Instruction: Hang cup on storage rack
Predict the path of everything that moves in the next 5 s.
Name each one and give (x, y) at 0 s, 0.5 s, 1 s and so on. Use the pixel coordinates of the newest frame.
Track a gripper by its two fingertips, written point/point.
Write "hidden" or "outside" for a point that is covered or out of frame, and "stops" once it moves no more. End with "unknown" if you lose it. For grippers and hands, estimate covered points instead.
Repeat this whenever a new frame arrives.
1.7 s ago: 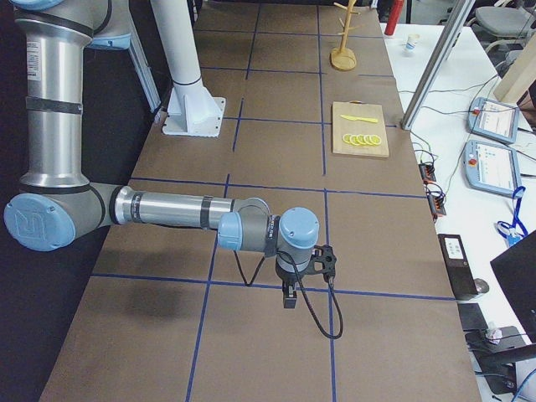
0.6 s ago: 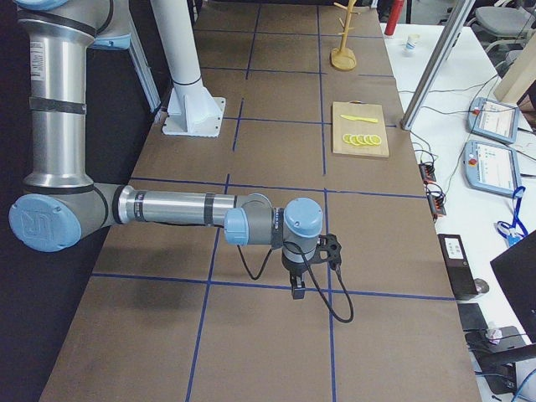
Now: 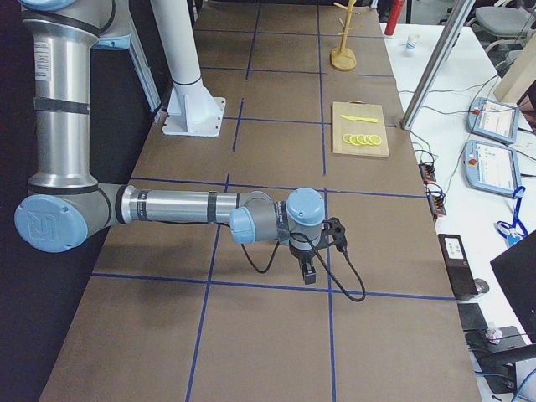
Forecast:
blue cup with yellow interior: hidden hidden (289, 229) (289, 229) (289, 229) (289, 229) (289, 229) (291, 222) (298, 194) (305, 166) (302, 146)
robot's right gripper: (303, 242)/(312, 269) (302, 202)/(316, 223) (289, 199)/(304, 218) (288, 212)/(303, 231) (291, 218)/(306, 238) (294, 222)/(308, 242) (288, 226)/(302, 246) (290, 233)/(296, 244) (298, 221)/(298, 222) (304, 183)/(304, 184) (299, 139)/(299, 139)

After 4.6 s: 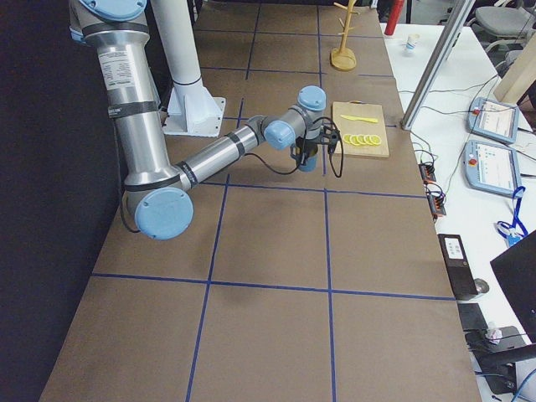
blue cup with yellow interior: (307, 158) (300, 141) (293, 124) (288, 111) stops
robot's left gripper: outside outside outside outside outside outside outside outside outside outside (317, 17)/(304, 21)
robot's right gripper: (305, 169)/(304, 170) (296, 131)/(296, 131) (288, 114)/(287, 115) (286, 108)/(284, 110) (297, 98)/(289, 108) (318, 108)/(314, 123) (345, 161)/(349, 181) (339, 217)/(349, 243) (298, 259)/(304, 288) (280, 255)/(283, 284) (281, 252)/(283, 282)

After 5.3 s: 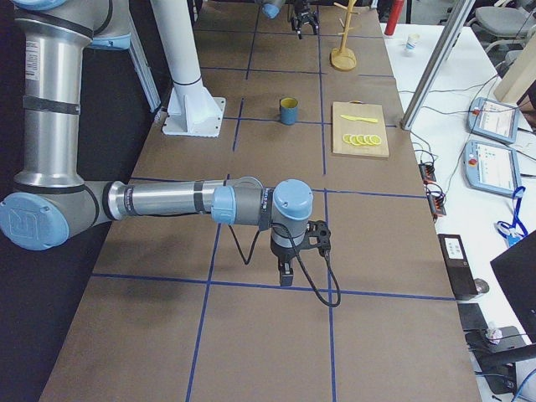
blue cup with yellow interior: (288, 111) (288, 111) (288, 111) (288, 111) (288, 111) (288, 110) (290, 109) (305, 94) (324, 76) (341, 57) (357, 37)
robot's left gripper: (314, 40)/(301, 45) (297, 74)/(282, 80) (286, 94)/(271, 100) (288, 96)/(273, 103) (289, 102)/(275, 109) (286, 107)/(280, 110) (287, 106)/(283, 108) (293, 98)/(290, 99) (312, 82)/(311, 82) (335, 60)/(336, 58) (356, 32)/(359, 28)

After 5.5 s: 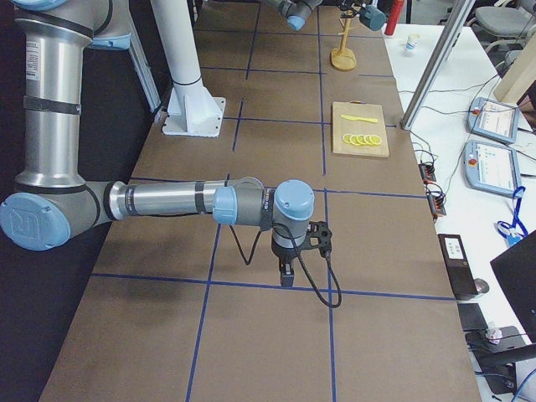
blue cup with yellow interior: (372, 18) (367, 15) (363, 13) (359, 14) (355, 15) (353, 17) stops
robot's left gripper: (367, 17)/(370, 12) (368, 12)/(370, 8) (359, 9)/(361, 5) (354, 9)/(356, 5) (351, 11)/(353, 7) (348, 13)/(350, 9) (347, 15)/(350, 11) (344, 17)/(351, 4) (331, 9)/outside (316, 2)/outside (315, 10)/outside

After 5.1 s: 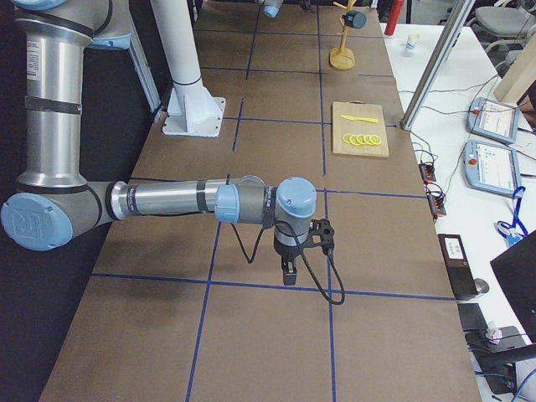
robot's left gripper: (315, 12)/outside (321, 12)/(317, 12) outside/(324, 8) outside outside outside outside outside stops
robot's right gripper: (284, 252)/(287, 281) (284, 252)/(286, 282) (284, 253)/(286, 282) (283, 253)/(286, 282) (283, 253)/(286, 282) (283, 253)/(285, 282) (283, 255)/(285, 284) (283, 255)/(285, 284) (282, 256)/(284, 285) (280, 257)/(282, 286) (277, 264)/(278, 293)

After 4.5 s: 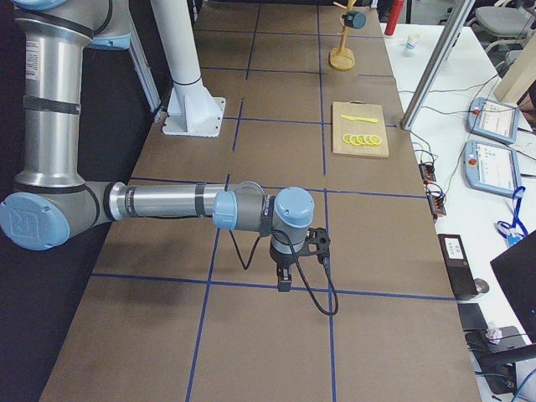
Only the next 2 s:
robot's right gripper: (280, 257)/(282, 286) (277, 264)/(278, 293) stops

